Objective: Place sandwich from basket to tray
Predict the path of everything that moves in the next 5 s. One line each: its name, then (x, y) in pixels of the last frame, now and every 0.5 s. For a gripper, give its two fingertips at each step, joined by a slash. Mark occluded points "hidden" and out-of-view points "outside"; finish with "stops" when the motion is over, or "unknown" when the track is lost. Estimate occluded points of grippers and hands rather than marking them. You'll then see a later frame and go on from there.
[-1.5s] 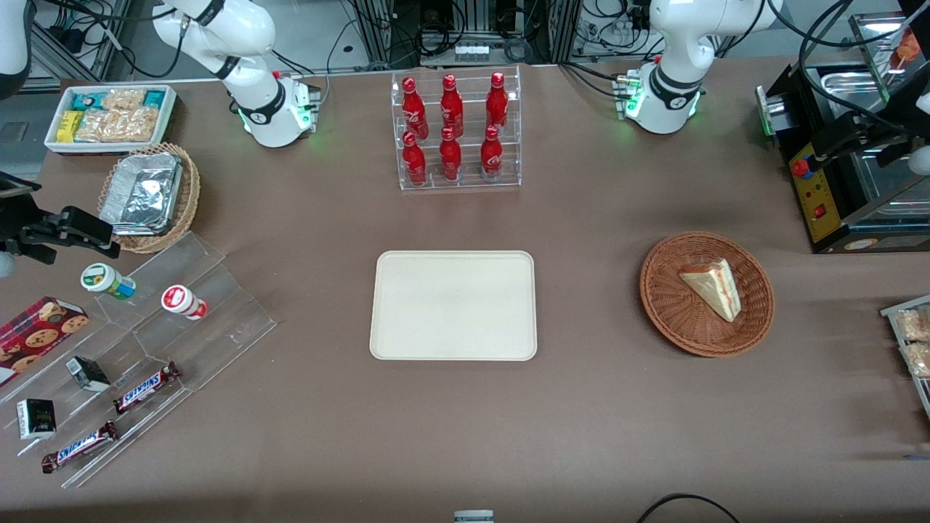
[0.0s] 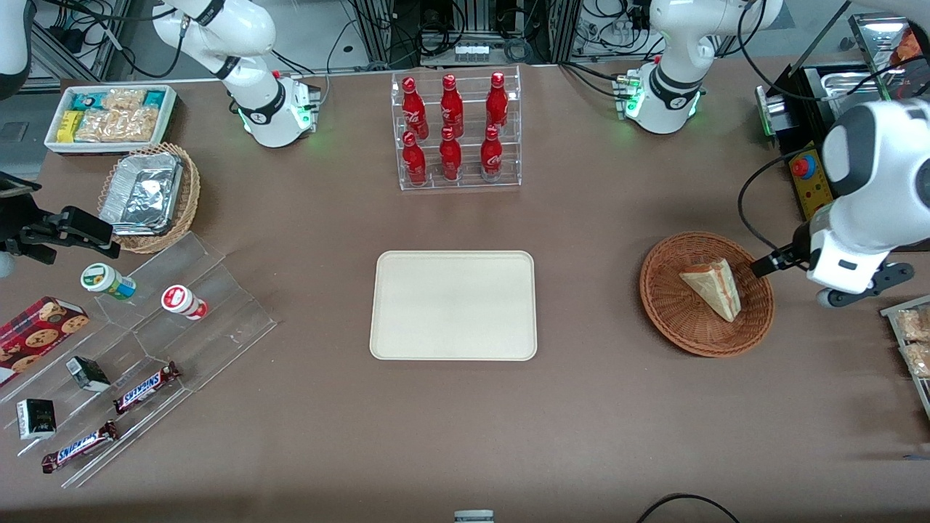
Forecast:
triangular sandwich: (713, 286) (713, 286) (714, 287) (715, 290) (715, 289) (721, 280) (698, 266) (598, 260) (527, 281) (496, 297) (492, 304)
gripper: (758, 270)/(802, 251) (729, 280)/(760, 255) (718, 289)/(743, 263) (704, 291)/(729, 265) (697, 282)/(709, 269) (716, 267)/(724, 259) (694, 244)/(703, 240) (581, 219)/(591, 218) (512, 249)/(520, 249) (496, 274)/(502, 274) (491, 279)/(497, 280)

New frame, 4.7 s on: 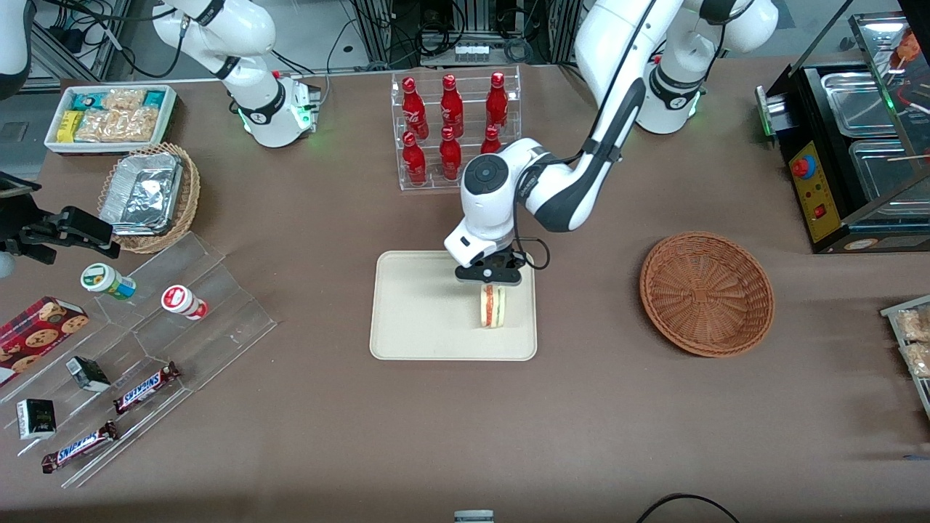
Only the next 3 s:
gripper: (492, 276)/(499, 276) (492, 280)/(498, 280) (491, 282)/(504, 282) (485, 288)/(524, 284) (532, 286)/(579, 274) (632, 262)/(686, 251) (734, 212)/(794, 204)

